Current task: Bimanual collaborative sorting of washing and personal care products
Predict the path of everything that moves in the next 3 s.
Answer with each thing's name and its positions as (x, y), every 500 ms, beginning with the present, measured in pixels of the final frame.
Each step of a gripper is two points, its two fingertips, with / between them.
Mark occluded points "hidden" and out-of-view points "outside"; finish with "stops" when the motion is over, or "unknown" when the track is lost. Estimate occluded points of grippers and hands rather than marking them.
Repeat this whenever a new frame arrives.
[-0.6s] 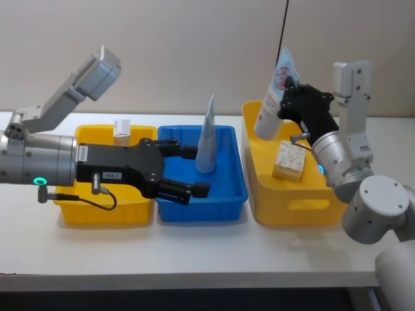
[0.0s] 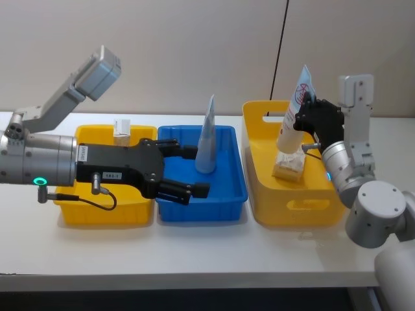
white tube with red logo: (296, 113) (298, 135) (300, 156) (304, 166) (310, 167) stops
right gripper: (307, 94)/(312, 96) (300, 108)/(309, 108) (293, 123)/(306, 120) (286, 116)/(310, 111) (278, 95)/(318, 89) (271, 89)/(313, 80) (261, 127)/(300, 109)

